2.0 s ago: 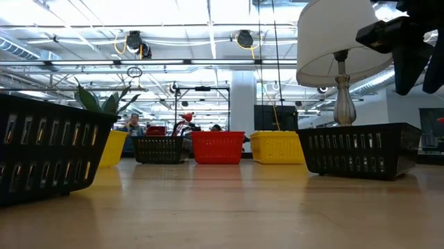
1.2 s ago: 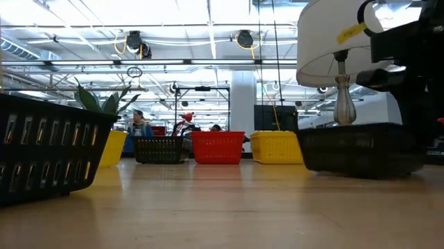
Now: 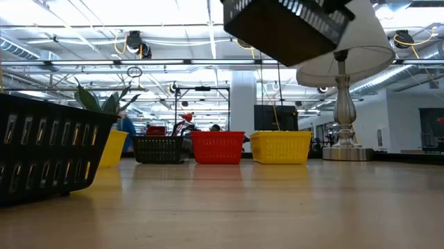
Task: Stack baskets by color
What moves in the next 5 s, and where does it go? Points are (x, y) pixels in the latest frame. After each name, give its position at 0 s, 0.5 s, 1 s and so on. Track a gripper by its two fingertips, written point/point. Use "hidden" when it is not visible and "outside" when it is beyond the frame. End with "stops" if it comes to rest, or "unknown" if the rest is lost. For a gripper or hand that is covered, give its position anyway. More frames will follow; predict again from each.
black plastic basket: (288, 21) (268, 17) (258, 28) (254, 44) (252, 52) (250, 54) (244, 54) (231, 50) (222, 55) (212, 52) (193, 51)
robot's left gripper: outside outside outside outside (225, 17)/(211, 25) (231, 25)/(221, 30) (227, 33)/(221, 35) (221, 39)/(220, 40) (216, 44)/(215, 44) (208, 42)/(207, 42) (195, 43)/(194, 43)
robot's right gripper: (326, 8)/(326, 8) (294, 18)/(294, 18) (289, 32)/(288, 32) (292, 41)/(291, 41) (289, 52)/(289, 52) (290, 57)/(289, 57) (285, 53)/(285, 53) (268, 36)/(260, 34) outside outside outside

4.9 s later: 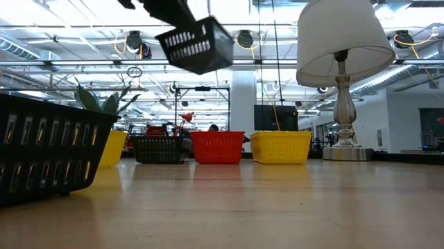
black plastic basket: (196, 46) (180, 71) (173, 92) (167, 110) (165, 118) (162, 119) (160, 121) (158, 122) (159, 120) (164, 119) (161, 125)
robot's left gripper: (200, 35)/(199, 35) (187, 62)/(187, 63) (180, 87)/(180, 88) (174, 106)/(173, 106) (173, 112)/(173, 112) (171, 114)/(171, 114) (167, 116)/(167, 116) (163, 117)/(163, 118) (169, 111)/(168, 111) (173, 112)/(173, 112) (170, 121)/(170, 121)

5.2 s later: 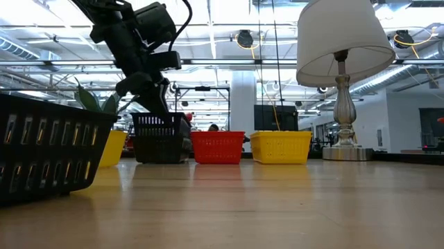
black plastic basket: (160, 128) (160, 130) (159, 132) (159, 134) (159, 135) (159, 137) (159, 141) (159, 147) stops
robot's left gripper: (169, 122)/(169, 122) (167, 123)/(167, 123) (166, 124)/(165, 124) (167, 122)/(165, 125) (166, 112)/(164, 113) (160, 121)/(160, 121) (159, 123)/(158, 123) (159, 128)/(158, 128) (157, 107)/(157, 107) (141, 63)/(140, 62) (71, 95)/(55, 91)

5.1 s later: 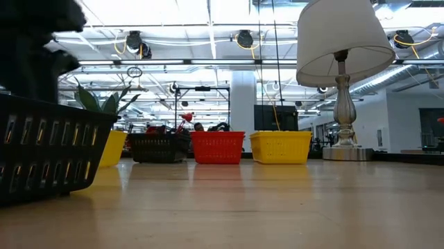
yellow plastic basket: (89, 148) (88, 148) (72, 149) (79, 82) (113, 62) (154, 58) (195, 53) (196, 53) (197, 53) (199, 52) (201, 52)
robot's left gripper: (56, 111)/(37, 108) (33, 137)/(11, 138) (14, 142)/(13, 142) (43, 69)/(42, 69) (100, 16)/(100, 16) (141, 27)/(141, 27) (186, 52)/(186, 53) (193, 50)/(192, 50) (193, 49)/(193, 49) (196, 46)/(195, 46) (200, 40)/(199, 41)
robot's right gripper: outside outside outside outside outside outside outside (213, 30)/(217, 28) (213, 44)/(214, 42) (214, 46)/(215, 45) (215, 46)/(215, 46)

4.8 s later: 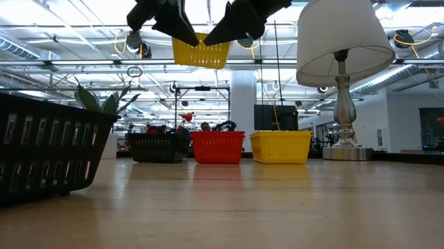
yellow plastic basket: (201, 50) (202, 55) (211, 58) (231, 43) (247, 38) (262, 34) (272, 38) (274, 70) (276, 100) (277, 110) (277, 115)
robot's left gripper: (198, 42)/(198, 42) (202, 31)/(200, 35) outside (172, 9)/(174, 6) (166, 33)/(169, 31) (169, 36)/(171, 33) stops
robot's right gripper: (215, 46)/(215, 46) (216, 48)/(216, 48) (224, 50)/(224, 50) (245, 32)/(245, 32) (263, 23)/(262, 23) (273, 15)/(273, 15) (283, 16)/(283, 16) (282, 51)/(282, 51) (288, 84)/(288, 84) (290, 96)/(290, 96) (290, 103)/(290, 103)

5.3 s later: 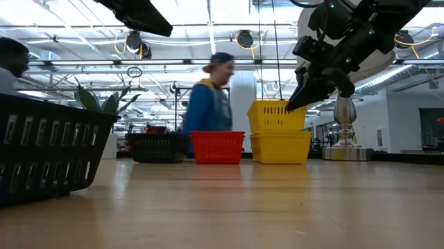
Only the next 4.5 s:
yellow plastic basket: (277, 118) (278, 123) (279, 129) (281, 137) (282, 144) stops
robot's left gripper: (171, 34)/(172, 30) (171, 34)/(172, 30) (171, 34)/(172, 30) (171, 34)/(172, 30) (171, 34)/(172, 29) (171, 34)/(172, 29) (170, 33)/(169, 28) (161, 34)/(157, 25) (145, 40)/(135, 26) (142, 35)/(129, 20)
robot's right gripper: (290, 103)/(290, 103) (292, 109)/(291, 108) (292, 109)/(291, 108) (292, 108)/(289, 106) (296, 94)/(293, 93) (303, 70)/(299, 72) (334, 25)/(325, 36) outside/(404, 11) outside outside

